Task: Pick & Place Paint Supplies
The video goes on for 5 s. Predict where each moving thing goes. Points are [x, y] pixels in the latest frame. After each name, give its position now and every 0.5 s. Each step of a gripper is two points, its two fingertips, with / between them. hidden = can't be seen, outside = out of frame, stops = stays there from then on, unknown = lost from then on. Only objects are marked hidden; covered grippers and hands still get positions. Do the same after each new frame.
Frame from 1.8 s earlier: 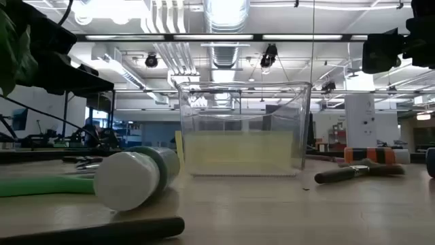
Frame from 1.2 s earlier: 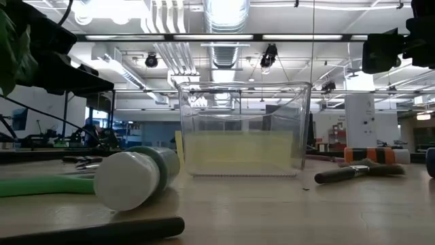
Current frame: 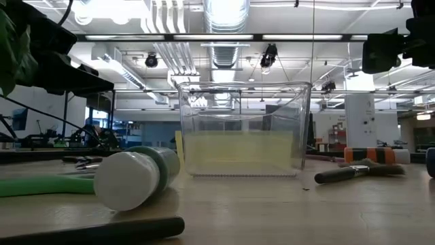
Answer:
robot's left gripper: [113, 87]/[103, 84] [113, 87]/[103, 84] [113, 87]/[103, 84] [113, 87]/[103, 84] [113, 87]/[103, 84] [113, 87]/[103, 84] [113, 87]/[103, 84] [113, 87]/[103, 84] [113, 86]/[104, 82] [116, 81]/[108, 74] [117, 82]/[109, 75]
robot's right gripper: [409, 25]/[371, 39] [409, 25]/[371, 39] [409, 25]/[371, 39] [409, 25]/[371, 39] [409, 25]/[371, 39] [409, 25]/[371, 39] [409, 25]/[371, 39] [408, 25]/[371, 38] outside/[365, 0] [352, 7]/[342, 25] [350, 8]/[341, 27]

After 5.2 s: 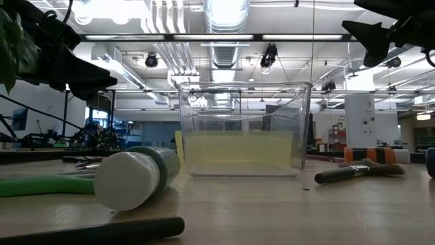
robot's left gripper: [117, 82]/[109, 76] [118, 83]/[112, 76] [116, 89]/[110, 83] [116, 89]/[110, 83] [117, 86]/[111, 79] [117, 86]/[111, 78] [116, 90]/[110, 82] [116, 90]/[110, 82] [120, 68]/[113, 61] outside outside
robot's right gripper: [354, 2]/[342, 23] [353, 8]/[341, 27] [358, 4]/[344, 22] [356, 22]/[342, 36] [362, 14]/[345, 32] [362, 14]/[344, 33] [357, 35]/[342, 51] [357, 42]/[342, 57] [372, 3]/[350, 27] outside/[327, 1] [386, 11]/[362, 36]

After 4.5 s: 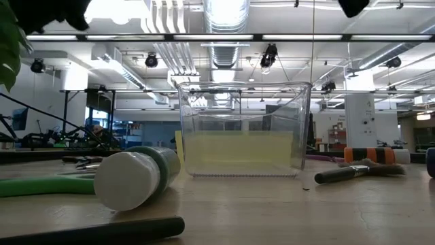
robot's right gripper: outside/[327, 1] [386, 11]/[362, 36] outside outside outside outside outside outside outside outside outside

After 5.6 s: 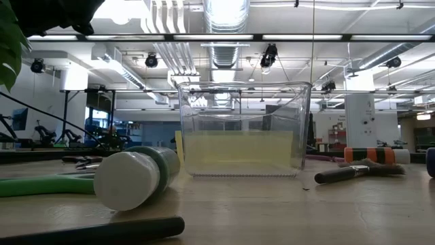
dark blue paint bottle with white cap: [432, 163] [432, 163] [432, 163] [432, 163] [432, 163] [432, 163] [432, 163] [432, 163] [432, 163] [432, 163] [420, 118]

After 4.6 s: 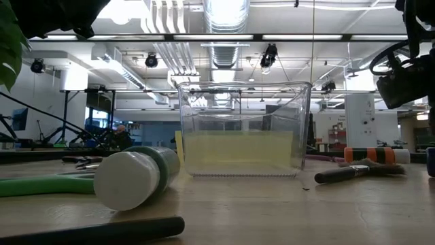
dark blue paint bottle with white cap: [432, 163] [418, 107] [397, 55] [349, 14] [318, 12] [293, 11] [287, 11] [282, 10] [278, 6] [274, 3] [271, 2]
robot's left gripper: outside outside [140, 9]/[133, 4] outside outside outside outside outside outside outside outside
robot's right gripper: outside outside [399, 24]/[385, 48] [343, 7]/[331, 27] outside/[300, 14] outside/[280, 13] [286, 2]/[273, 19] outside/[268, 15] outside/[263, 6] outside/[259, 4] outside

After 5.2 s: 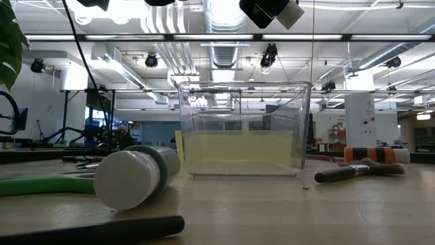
dark blue paint bottle with white cap: [270, 1] [270, 2] [262, 14] [246, 15] hidden hidden hidden hidden hidden hidden hidden

